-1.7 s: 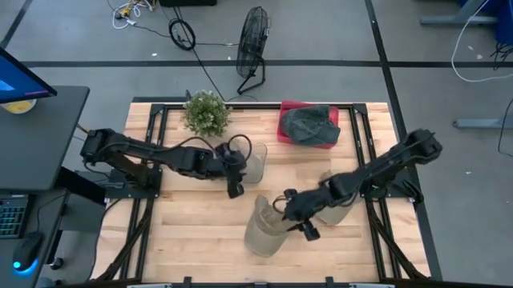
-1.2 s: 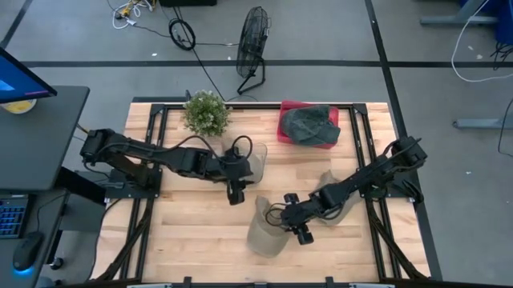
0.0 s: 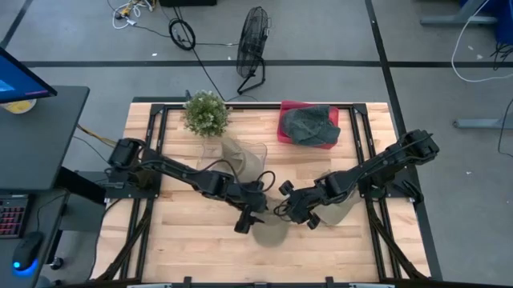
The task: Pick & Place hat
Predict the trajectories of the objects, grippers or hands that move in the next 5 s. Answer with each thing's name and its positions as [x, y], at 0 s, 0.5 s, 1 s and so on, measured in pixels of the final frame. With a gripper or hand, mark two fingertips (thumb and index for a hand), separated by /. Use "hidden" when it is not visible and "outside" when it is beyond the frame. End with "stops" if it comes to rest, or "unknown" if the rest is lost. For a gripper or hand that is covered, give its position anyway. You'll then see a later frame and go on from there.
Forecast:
beige baseball cap: [270, 221] [270, 223] [270, 226] [254, 199] [233, 165] [234, 159] [237, 162] stops
robot's left gripper: [267, 211]/[263, 223] [262, 223]/[261, 229] [263, 232]/[263, 232] [242, 209]/[242, 209] [237, 162]/[237, 162] [236, 172]/[237, 173] [235, 176]/[238, 180] [231, 168]/[235, 175] [215, 153]/[219, 161] [237, 177]/[239, 185] [239, 178]/[241, 186]
robot's right gripper: [285, 212]/[285, 212] [281, 208]/[280, 207] [281, 210]/[277, 203] [280, 207]/[277, 197] [277, 208]/[274, 198] [277, 208]/[274, 198] [277, 208]/[275, 197] [280, 208]/[278, 197] [323, 200]/[325, 189] [328, 203]/[332, 194] [315, 208]/[317, 202]

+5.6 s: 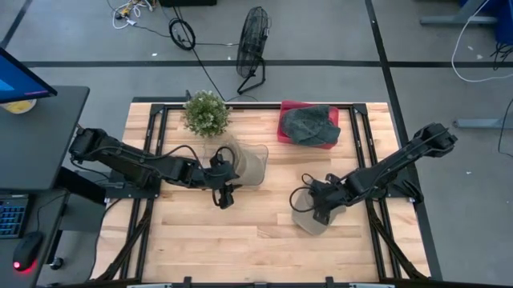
beige baseball cap: [317, 208] [316, 210] [311, 213] [308, 215] [308, 216] [307, 217] [303, 220] [294, 220] [284, 210] [281, 208] [280, 207]
robot's left gripper: [239, 178]/[241, 186] [239, 178]/[241, 186] [240, 179]/[242, 186] [239, 184]/[242, 192] [239, 187]/[241, 195] [239, 187]/[241, 194] [239, 186]/[241, 195] [248, 194]/[249, 202] [259, 198]/[257, 209] [270, 201]/[269, 214] [268, 204]/[268, 215]
robot's right gripper: [313, 207]/[316, 198] [310, 209]/[314, 201] [304, 209]/[304, 209] [301, 208]/[301, 204] [297, 205]/[303, 195] [295, 205]/[300, 198] [293, 210]/[295, 205] [285, 223]/[285, 223] [277, 212]/[277, 211] stops

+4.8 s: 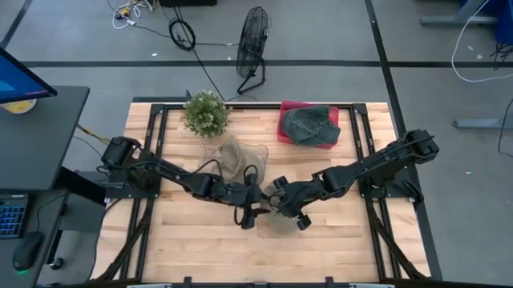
beige baseball cap: [280, 209] [280, 205] [278, 198] [270, 186] [245, 168] [237, 163] stops
robot's left gripper: [269, 201]/[269, 212] [266, 205]/[266, 212] [266, 207]/[266, 208] [255, 186]/[256, 187] [230, 167]/[231, 168] [229, 182]/[231, 184] [218, 187]/[223, 194] [191, 150]/[196, 155] [188, 152]/[191, 155] [189, 149]/[190, 154] [188, 145]/[190, 149]
robot's right gripper: [275, 212]/[274, 211] [274, 211]/[274, 210] [274, 207]/[272, 205] [296, 208]/[294, 200] [304, 211]/[302, 203] [302, 213]/[300, 206] [302, 213]/[300, 206] [312, 198]/[309, 190] [321, 167]/[320, 160] [331, 165]/[330, 157] [336, 158]/[336, 150]

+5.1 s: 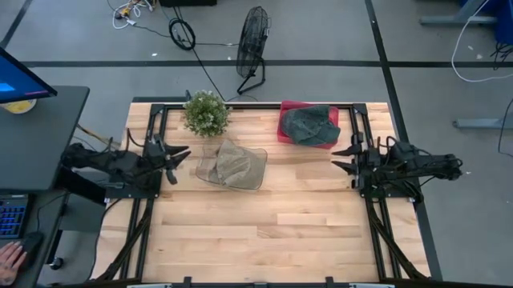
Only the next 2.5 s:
human hand: [0, 251]/[13, 242] [0, 251]/[14, 242] [1, 251]/[15, 240] [2, 254]/[20, 238] stops
robot's left gripper: [189, 147]/[191, 151] [198, 157]/[199, 161] [200, 161]/[200, 166] stops
robot's right gripper: [332, 161]/[332, 153] [324, 167]/[324, 160] [321, 170]/[321, 164] stops

